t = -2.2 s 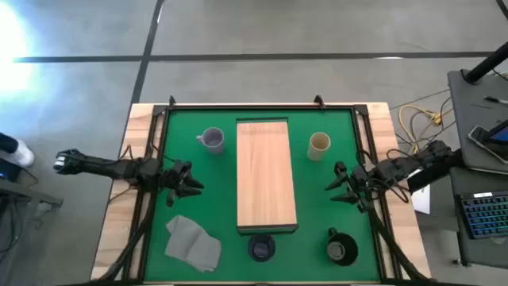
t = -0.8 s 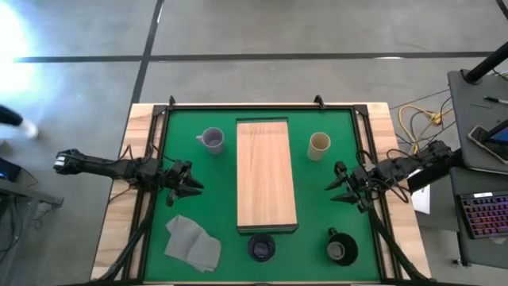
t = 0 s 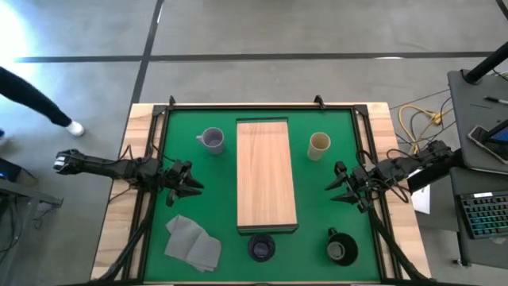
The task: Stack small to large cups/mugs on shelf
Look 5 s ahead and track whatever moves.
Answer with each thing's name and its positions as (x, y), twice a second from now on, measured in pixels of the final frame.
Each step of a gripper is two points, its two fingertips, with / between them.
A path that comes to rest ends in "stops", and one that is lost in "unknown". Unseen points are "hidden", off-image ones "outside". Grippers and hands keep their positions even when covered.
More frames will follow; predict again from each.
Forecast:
robot's left gripper: (204, 189)/(203, 194) (204, 189)/(203, 194) (204, 175)/(202, 176) (202, 161)/(200, 163) (199, 149)/(198, 151) (201, 153)/(198, 155) (218, 167)/(219, 169) (230, 209)/(232, 210) (235, 253)/(238, 255) (239, 251)/(243, 252) (247, 240)/(251, 240)
robot's right gripper: (331, 199)/(326, 190) (331, 183)/(327, 175) (340, 172)/(336, 163) (340, 170)/(336, 161) (349, 156)/(344, 149) (348, 143)/(343, 140) (341, 145)/(337, 142) (341, 146)/(337, 143) (339, 147)/(335, 145) (334, 150)/(331, 148) (334, 152)/(330, 149)

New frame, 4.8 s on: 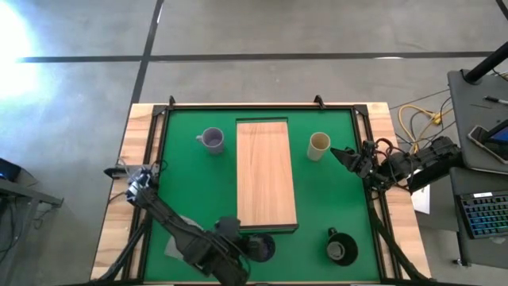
purple translucent tumbler: (261, 247) (261, 247) (261, 247) (263, 249) (262, 248) (276, 252) (269, 217) (261, 182) (253, 148) (252, 139) (251, 131)
robot's left gripper: (249, 241)/(252, 242) (247, 241)/(250, 241) (245, 244)/(249, 244) (250, 246)/(253, 246) (253, 245)/(253, 245) (261, 247)/(261, 247) (259, 214)/(259, 214) (255, 167)/(255, 167) (238, 139)/(238, 139) (233, 126)/(233, 126) (233, 114)/(233, 114)
robot's right gripper: (334, 152)/(331, 149) (331, 154)/(328, 151) (331, 153)/(329, 150) (331, 153)/(329, 150) (331, 153)/(329, 150) (331, 153)/(328, 151) (331, 152)/(329, 150) (332, 157)/(328, 156) (340, 149)/(336, 145) (315, 137)/(318, 133) (310, 142)/(315, 140)

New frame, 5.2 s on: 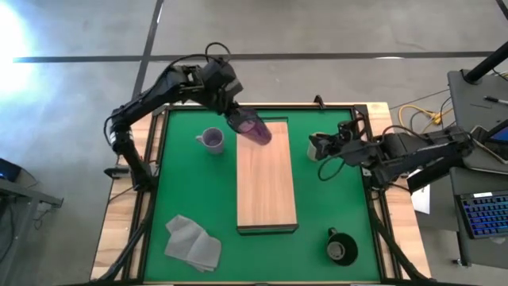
robot's left gripper: (242, 112)/(242, 112) (247, 111)/(247, 111) (247, 111)/(247, 111) (247, 111)/(247, 111) (247, 112)/(247, 112) (250, 111)/(252, 113) (251, 110)/(254, 113) (257, 108)/(260, 110) (254, 106)/(257, 108) (226, 110)/(228, 114) (239, 131)/(241, 134)
robot's right gripper: (309, 137)/(316, 135) (306, 136)/(312, 135) (292, 132)/(294, 132) (279, 134)/(279, 134) (268, 135)/(269, 135) (268, 137)/(268, 137) (272, 137)/(272, 137) (275, 140)/(275, 140) (275, 139)/(275, 139) (271, 138)/(271, 138) (271, 137)/(271, 137)

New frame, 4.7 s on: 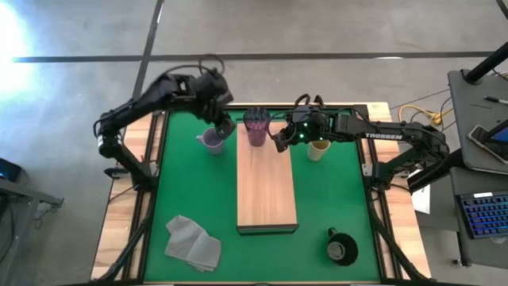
robot's left gripper: (229, 120)/(232, 124) (245, 130)/(248, 133) (247, 129)/(250, 132) (226, 136)/(228, 139) (212, 142)/(215, 144) (223, 152)/(225, 155) (225, 164)/(227, 167) (214, 159)/(216, 163) (205, 159)/(208, 162) stops
robot's right gripper: (271, 137)/(271, 137) (271, 137)/(271, 137) (271, 137)/(271, 137) (277, 137)/(277, 137) (307, 148)/(307, 148) (313, 144)/(313, 144) (314, 148)/(314, 148) (340, 147)/(342, 146) (336, 145)/(342, 145) (328, 139)/(334, 139) (322, 141)/(328, 140)

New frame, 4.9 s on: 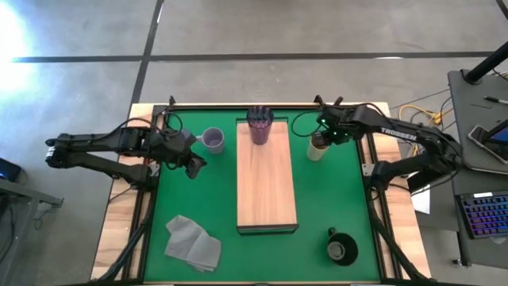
beige cup: (318, 146) (318, 146) (318, 147) (319, 156) (298, 176) (276, 179) (268, 167) (264, 154) stops
robot's left gripper: (204, 160)/(207, 163) (204, 160)/(207, 162) (205, 160)/(207, 162) (205, 160)/(208, 162) (210, 161)/(213, 164) (214, 162)/(216, 164) (231, 164)/(232, 166) (244, 165)/(246, 167) (243, 158)/(246, 161) stops
robot's right gripper: (324, 141)/(330, 140) (324, 143)/(326, 143) (324, 144)/(324, 144) (327, 149)/(327, 149) (306, 170)/(306, 170) (282, 165)/(282, 165) (273, 156)/(273, 156) (271, 146)/(271, 146) (267, 147)/(267, 147) (263, 148)/(266, 145) (267, 141)/(270, 137)

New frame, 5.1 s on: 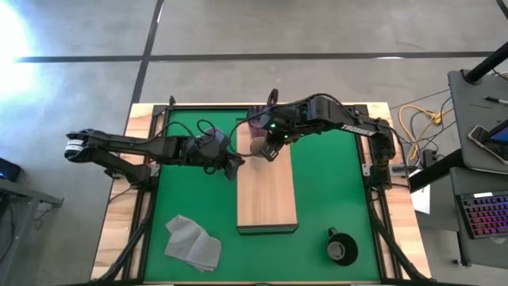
lavender mug: (212, 141) (212, 141) (212, 141) (212, 141) (212, 141) (212, 141) (212, 141) (212, 141) (211, 143) (205, 154) (222, 172)
robot's left gripper: (242, 158)/(245, 161) (236, 172)/(238, 175) (194, 151)/(197, 153) (189, 139)/(195, 143) (202, 129)/(208, 135) (205, 125)/(210, 130) (204, 128)/(209, 133) (205, 130)/(209, 135) (206, 132)/(206, 132) (200, 144)/(200, 144) (208, 156)/(208, 156)
robot's right gripper: (268, 141)/(271, 138) (300, 169)/(303, 165) (320, 184)/(324, 181) (321, 185)/(325, 182) (319, 186)/(323, 184) (318, 188)/(324, 185) (320, 188)/(326, 183) (321, 187)/(326, 183) (324, 184)/(328, 181) (326, 177)/(329, 175) (326, 176)/(329, 173)

